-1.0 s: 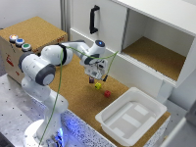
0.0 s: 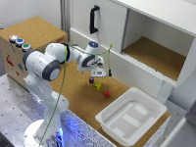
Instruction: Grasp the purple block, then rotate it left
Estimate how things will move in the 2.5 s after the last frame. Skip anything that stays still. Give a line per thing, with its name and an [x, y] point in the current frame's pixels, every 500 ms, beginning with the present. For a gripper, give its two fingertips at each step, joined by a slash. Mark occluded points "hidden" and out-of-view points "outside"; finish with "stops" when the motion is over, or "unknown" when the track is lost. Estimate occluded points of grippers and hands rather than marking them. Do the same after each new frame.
purple block: [92, 80] [92, 80] [92, 80] [88, 71] [83, 63] [77, 58]
gripper: [96, 73]/[86, 74] [98, 76]/[87, 76] [97, 77]/[89, 78] [95, 76]/[91, 76] [86, 59]/[82, 60] [79, 55]/[75, 56]

